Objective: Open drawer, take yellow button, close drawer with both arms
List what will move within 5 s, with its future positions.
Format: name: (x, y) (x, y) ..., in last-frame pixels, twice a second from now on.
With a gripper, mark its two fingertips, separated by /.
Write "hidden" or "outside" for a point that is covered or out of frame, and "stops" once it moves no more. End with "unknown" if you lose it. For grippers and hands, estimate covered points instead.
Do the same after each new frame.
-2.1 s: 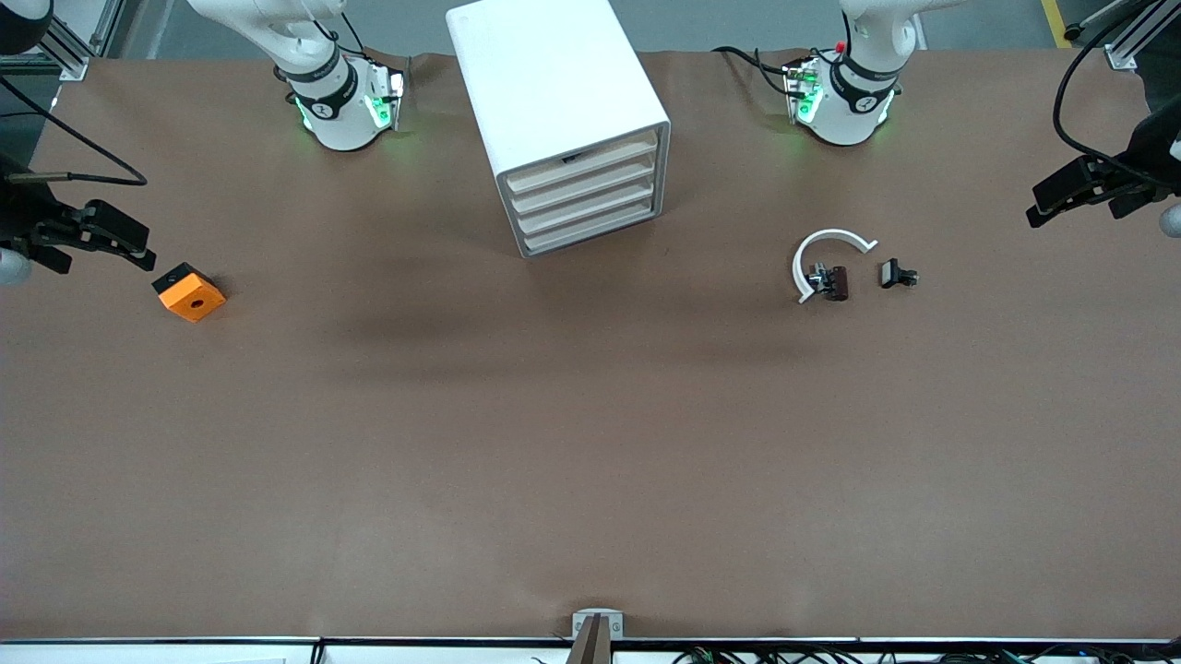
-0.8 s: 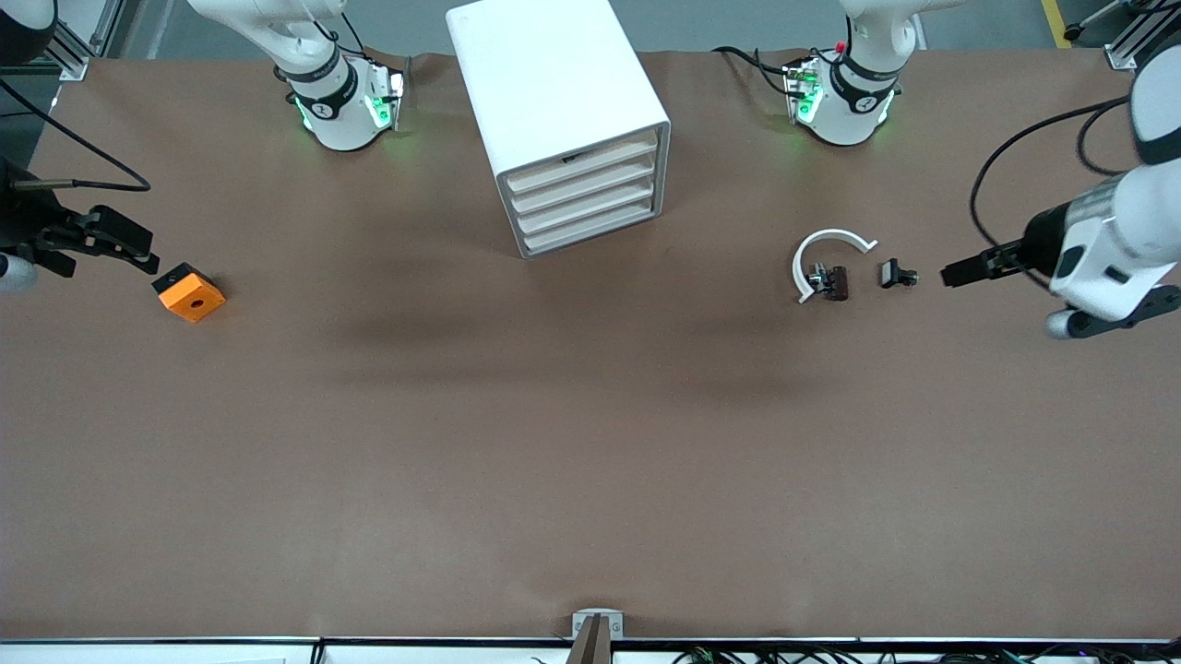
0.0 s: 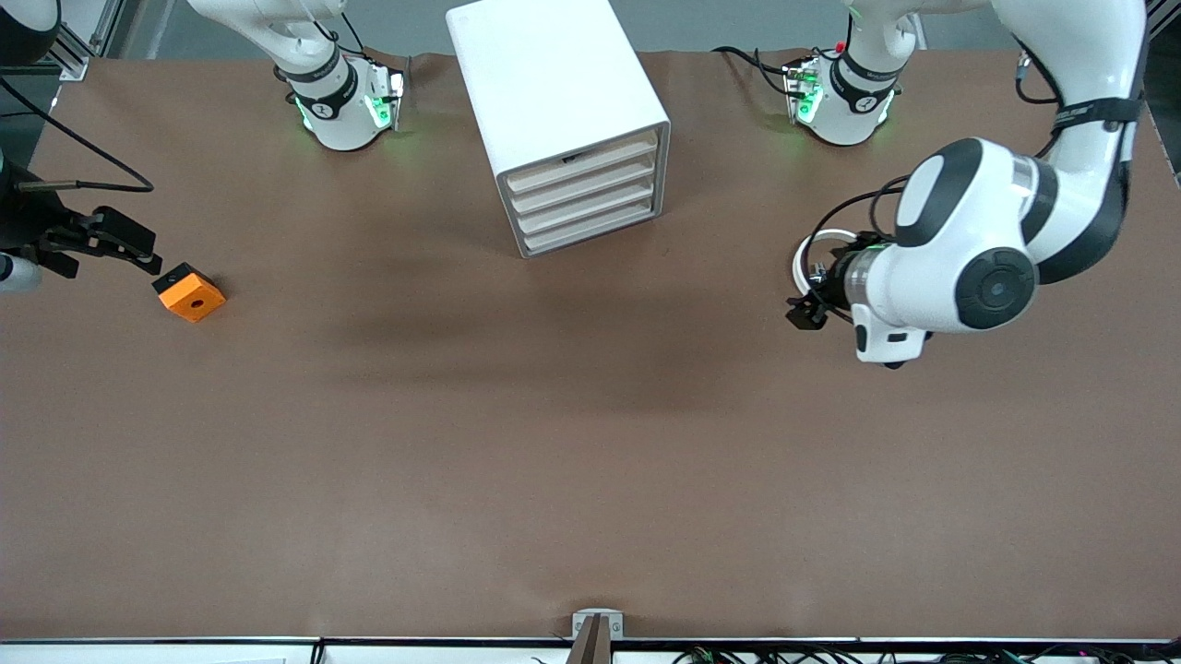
white top drawer: (561, 89) (561, 89) (561, 89) (561, 89) (561, 89) (561, 89) (562, 92) (590, 158) (594, 186) stops
yellow button with dark base: hidden hidden hidden hidden hidden hidden hidden (609, 197) (607, 228) stops
robot's left gripper: (792, 301)/(830, 255) (728, 300)/(733, 246) (665, 272)/(659, 227) (623, 220)/(616, 185) (620, 191)/(614, 161) (605, 169)/(600, 144) (604, 164)/(603, 157) (636, 219)/(634, 213) (660, 253)/(656, 239) (679, 288)/(671, 246) (766, 351)/(763, 295)
robot's right gripper: (79, 271)/(156, 268) (99, 272)/(176, 266) (119, 276)/(196, 267) (130, 275)/(208, 265) (126, 275)/(204, 266) (129, 275)/(206, 266) (141, 277)/(216, 267) (223, 258)/(295, 257) (376, 196)/(439, 220) (507, 176)/(559, 209) (554, 207)/(598, 243)

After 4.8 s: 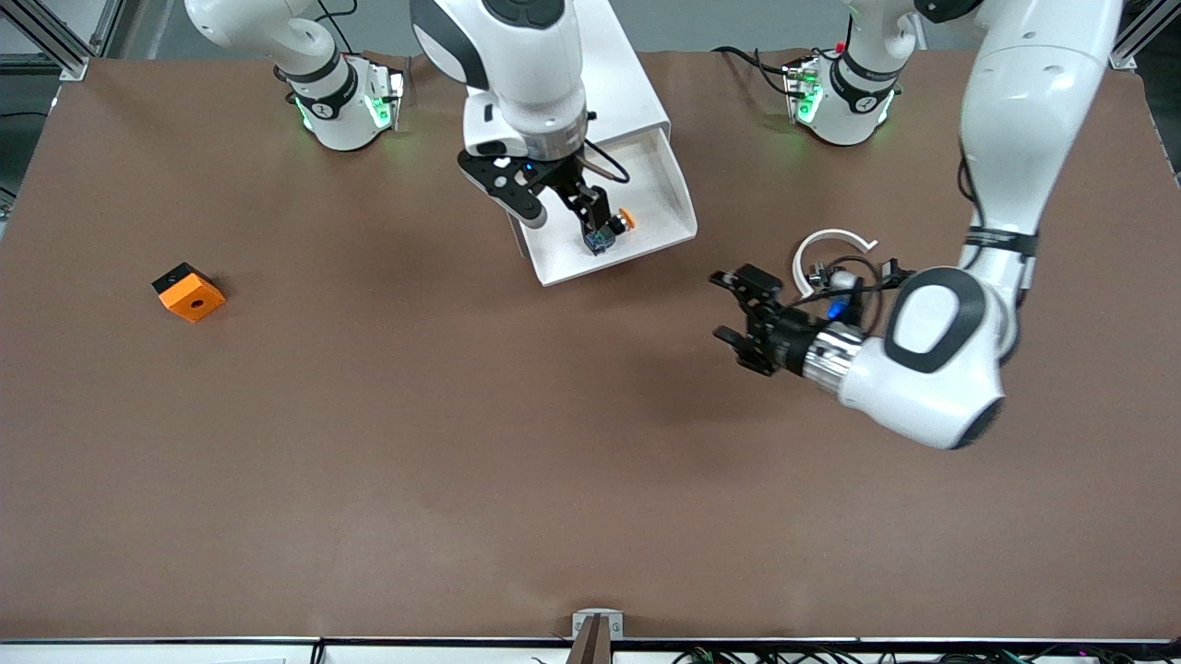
white top drawer: (594, 188) (594, 188) (594, 188) (594, 188) (594, 188) (594, 188) (594, 188) (592, 183) (579, 149) (570, 120) (562, 90)
yellow button with dark base: (607, 231) (607, 231) (607, 231) (607, 231) (607, 231) (605, 229) (580, 220) (434, 234) (243, 316) (241, 330) (238, 344)
robot's left gripper: (721, 330)/(717, 280) (805, 360)/(807, 299) (822, 384)/(833, 321) (794, 391)/(825, 340) (735, 386)/(771, 344) (702, 367)/(740, 330) (666, 318)/(709, 287) (619, 282)/(663, 256) (591, 250)/(636, 227) (567, 210)/(610, 185) (567, 210)/(608, 181)
robot's right gripper: (542, 194)/(588, 229) (566, 226)/(609, 261) (568, 230)/(611, 266) (572, 219)/(614, 254) (584, 227)/(609, 247) (590, 227)/(610, 242) (547, 218)/(570, 232) (397, 253)/(426, 258) (223, 342)/(252, 339) (201, 368)/(226, 365) (223, 359)/(245, 357)

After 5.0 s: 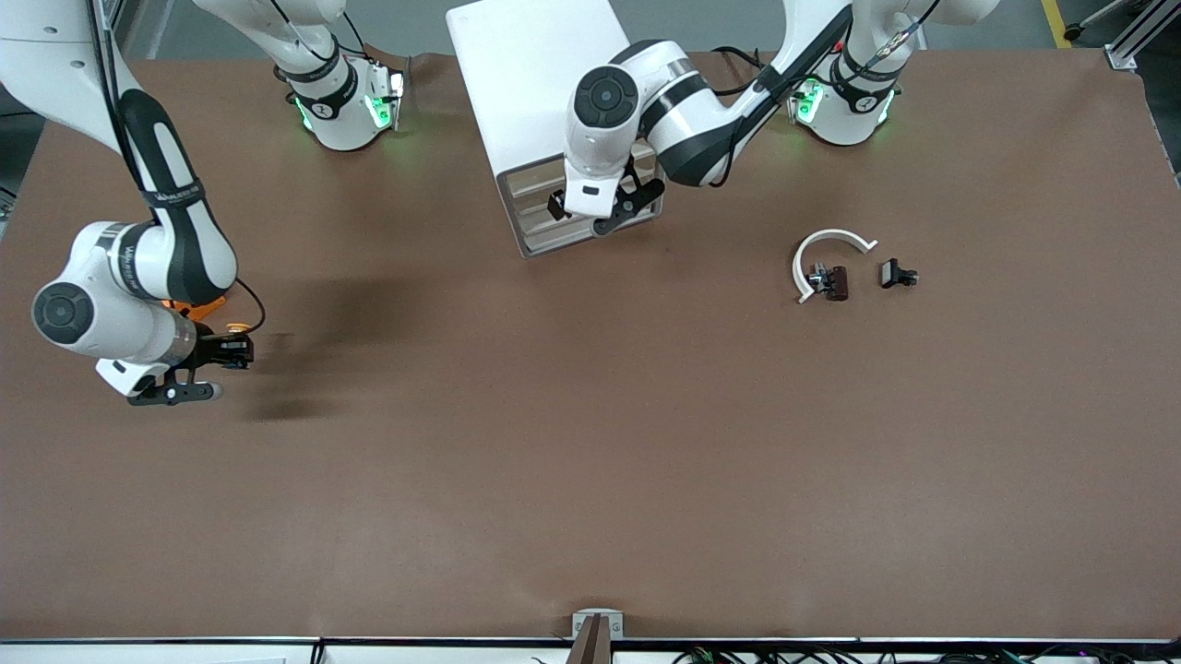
robot's left gripper: (568, 212)/(608, 183) (656, 313)/(694, 274) (782, 369)/(822, 324) (885, 373)/(933, 328) (928, 340)/(986, 299) (990, 273)/(1059, 243) (1032, 207)/(1114, 192) (1042, 171)/(1127, 161) (1028, 171)/(1110, 163) (1007, 170)/(1085, 166) (1009, 184)/(1087, 181)
robot's right gripper: (224, 358)/(246, 357) (236, 368)/(257, 366) (227, 371)/(260, 368) (200, 364)/(251, 359) (178, 340)/(233, 335) (126, 305)/(194, 304) (88, 283)/(162, 283) (75, 273)/(153, 272) stops

